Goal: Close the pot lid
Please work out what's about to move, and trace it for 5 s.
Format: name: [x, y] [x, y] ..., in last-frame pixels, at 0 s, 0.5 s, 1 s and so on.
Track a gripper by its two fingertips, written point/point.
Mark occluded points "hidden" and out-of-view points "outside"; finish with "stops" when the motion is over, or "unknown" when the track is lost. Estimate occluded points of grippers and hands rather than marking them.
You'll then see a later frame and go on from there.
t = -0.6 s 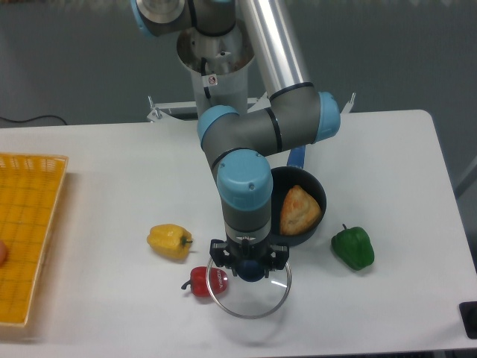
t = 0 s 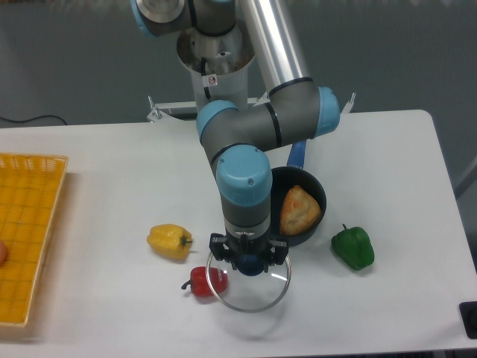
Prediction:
glass pot lid with blue knob: [248, 278] [254, 261] [261, 244] [269, 230] [277, 215] [284, 203] stops
gripper: [265, 270]/[237, 268] [264, 253]/[238, 249] [273, 239]/[248, 230] [289, 235]/[267, 222] [298, 212]/[277, 198] [290, 204]/[271, 189] [295, 199]/[277, 183] [295, 200]/[278, 183] [295, 199]/[279, 183] [296, 201]/[279, 184] [296, 205]/[280, 187]

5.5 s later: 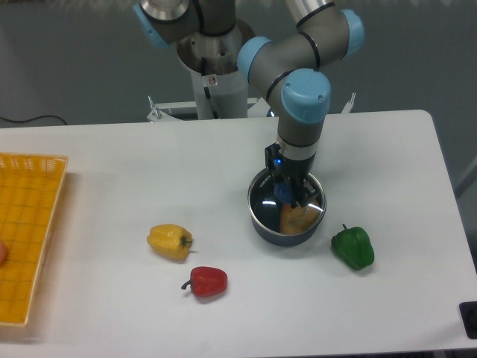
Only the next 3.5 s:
gripper: [294, 204]/[279, 187] [294, 204]/[279, 186] [294, 204]/[278, 185] [296, 206]/[278, 185] [306, 208]/[280, 180] [311, 192]/[283, 163] [358, 152]/[335, 120] [396, 118]/[375, 87]

